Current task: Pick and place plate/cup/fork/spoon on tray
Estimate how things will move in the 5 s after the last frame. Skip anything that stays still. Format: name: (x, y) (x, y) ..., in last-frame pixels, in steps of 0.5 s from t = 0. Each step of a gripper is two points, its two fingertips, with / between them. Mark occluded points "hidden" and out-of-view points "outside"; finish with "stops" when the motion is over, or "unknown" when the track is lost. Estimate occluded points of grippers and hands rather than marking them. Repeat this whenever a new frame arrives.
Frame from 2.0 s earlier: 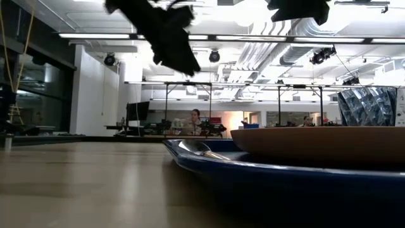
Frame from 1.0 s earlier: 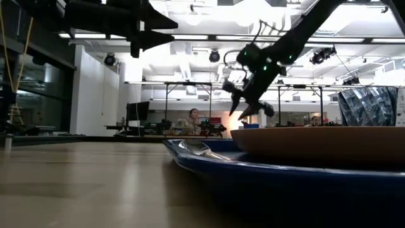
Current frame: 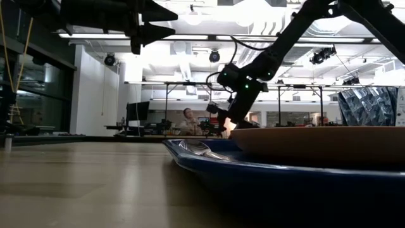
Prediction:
fork with teal handle: hidden hidden hidden (192, 128) (208, 113) (223, 96) (231, 73) (273, 120) (281, 135) (288, 149) (275, 155)
blue tray: (294, 176) (294, 176) (294, 176) (294, 176) (294, 176) (294, 176) (294, 176) (285, 181) stops
metal spoon: (206, 153) (206, 153) (206, 153) (206, 153) (206, 153) (206, 153) (206, 153) (201, 156) (199, 156) stops
robot's right gripper: (218, 136)/(226, 140) (219, 137)/(223, 139) (219, 137)/(219, 137) (215, 107)/(215, 107) (222, 81)/(222, 81) (232, 57)/(232, 57) (235, 20)/(235, 20) (242, 41)/(242, 41) (228, 48)/(228, 49) (220, 78)/(220, 78) (204, 80)/(204, 80)

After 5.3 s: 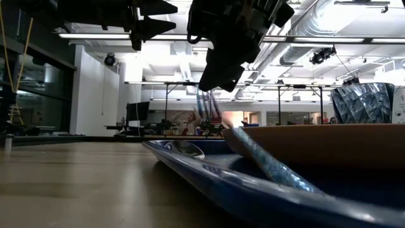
fork with teal handle: (262, 157) (242, 167) stops
robot's left gripper: (175, 24)/(177, 10) (175, 24)/(177, 10) (175, 28)/(177, 14) (175, 7)/outside outside (116, 10)/(115, 10) (111, 42)/(111, 42) (112, 45)/(112, 45) (112, 48)/(112, 48) (111, 53)/(111, 53) (111, 53)/(111, 53)
robot's right gripper: (204, 85)/(204, 87) (209, 89)/(206, 98) (269, 55)/(265, 62) (298, 34)/(293, 44) (298, 6)/(294, 17) (298, 14)/(294, 23) (310, 24)/(307, 32) (324, 30)/(324, 30) (328, 22)/(328, 22) (327, 47)/(327, 47) (329, 48)/(329, 48)

